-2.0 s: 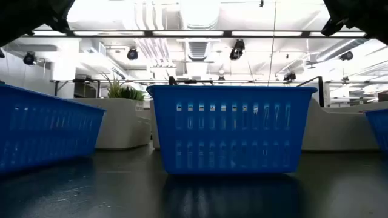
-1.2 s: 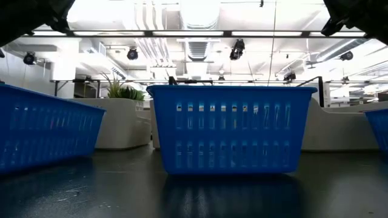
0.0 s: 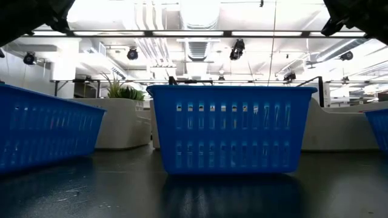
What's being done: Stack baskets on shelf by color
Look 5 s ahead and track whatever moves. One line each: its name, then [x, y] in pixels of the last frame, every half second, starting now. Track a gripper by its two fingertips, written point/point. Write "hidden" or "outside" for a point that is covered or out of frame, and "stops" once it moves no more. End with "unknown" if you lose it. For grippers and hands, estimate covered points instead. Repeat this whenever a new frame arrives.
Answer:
left gripper: [78, 0]/[76, 0] [78, 0]/[76, 0] [81, 0]/[79, 0] [91, 0]/[92, 1] [100, 5]/[101, 7] [104, 10]/[107, 14] stops
right gripper: [320, 0]/[322, 0] [317, 0]/[319, 0] [306, 11]/[304, 15] [305, 13]/[303, 17] [292, 8]/[291, 11] [266, 6]/[265, 9] [227, 35]/[227, 38] [236, 60]/[241, 63] [252, 73]/[264, 73] [245, 82]/[263, 83] [246, 103]/[262, 105]

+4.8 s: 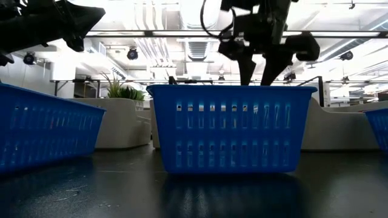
white plastic bin with handle slot: [205, 123] [205, 123] [213, 121] [227, 86] [226, 79] [215, 91] [210, 99] [205, 107] [202, 108] [199, 109] [198, 110]
right gripper: [244, 91]/[263, 92] [247, 122]/[262, 124] [252, 121]/[256, 122] [242, 80]/[246, 83] [228, 71]/[231, 73] [212, 82]/[214, 84] [214, 90]/[216, 92] [216, 98]/[219, 100] [220, 99]/[224, 101] [224, 101]/[229, 103] [227, 96]/[232, 98]

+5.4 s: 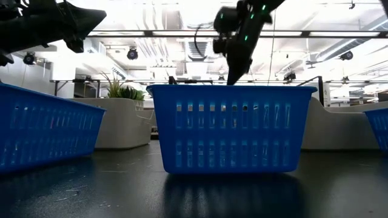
red plastic basket: hidden hidden hidden hidden hidden hidden hidden hidden [5, 8] [99, 5] [207, 22]
left gripper: [105, 11]/[107, 15] [95, 6]/[106, 8] [86, 2]/[104, 2] outside outside outside outside outside outside outside outside
right gripper: [227, 85]/[231, 87] [239, 52]/[242, 55] [251, 19]/[252, 22] [257, 9]/[257, 13] [256, 12]/[257, 17] [256, 14]/[258, 19] [257, 16]/[258, 21] [258, 18]/[259, 23] [258, 19]/[259, 24] [264, 23]/[265, 28] [276, 23]/[277, 27]

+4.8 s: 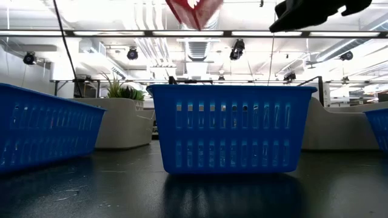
red plastic basket: [194, 2] [226, 53] [253, 47] [252, 72] [250, 97] [250, 112] stops
left gripper: outside [230, 42]/[228, 46] [257, 41]/[255, 45] [258, 63]/[255, 66] [259, 85]/[256, 88] [258, 82]/[254, 85] [238, 0]/[234, 5] outside outside outside outside
right gripper: [269, 27]/[271, 31] [286, 16]/[287, 21] [288, 12]/[289, 17] [289, 12]/[290, 17] [290, 13]/[292, 18] [290, 12]/[292, 17] [284, 10]/[286, 15] [253, 20]/[255, 24] [243, 45]/[245, 48] [253, 85]/[256, 87] [256, 104]/[260, 105]

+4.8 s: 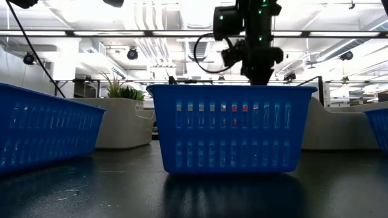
left gripper: outside outside outside outside outside outside [150, 0]/[153, 0] [153, 1]/[159, 7] [155, 8]/[159, 22] [131, 34]/[132, 46] [122, 41]/[122, 50]
right gripper: [255, 103]/[258, 104] [258, 106]/[262, 107] [260, 112]/[263, 113] [259, 114]/[262, 115] [260, 108]/[263, 109] [256, 88]/[259, 89] [237, 50]/[239, 52] [225, 25]/[227, 28] [241, 20]/[243, 25] [252, 18]/[254, 23] [252, 17]/[256, 22]

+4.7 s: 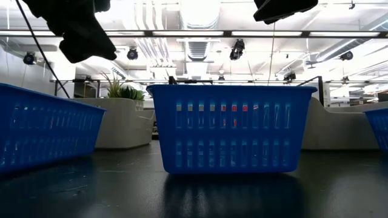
blue plastic basket: [232, 129] [232, 129] [232, 129] [232, 129] [232, 129] [232, 129] [227, 66] [236, 27] [257, 59] [275, 85] [291, 106]
left gripper: [115, 48]/[116, 58] [126, 36]/[125, 44] [136, 24]/[135, 30] [141, 17]/[140, 22] [143, 13]/[142, 18] [144, 8]/[143, 13] outside outside outside outside outside
right gripper: [253, 16]/[256, 21] [251, 17]/[255, 22] [249, 18]/[253, 23] [242, 43]/[250, 47] [231, 84]/[244, 88] [224, 121]/[235, 125] [242, 42]/[249, 45] [250, 10]/[255, 12] [263, 50]/[266, 51] [277, 78]/[281, 80] [292, 99]/[296, 101]

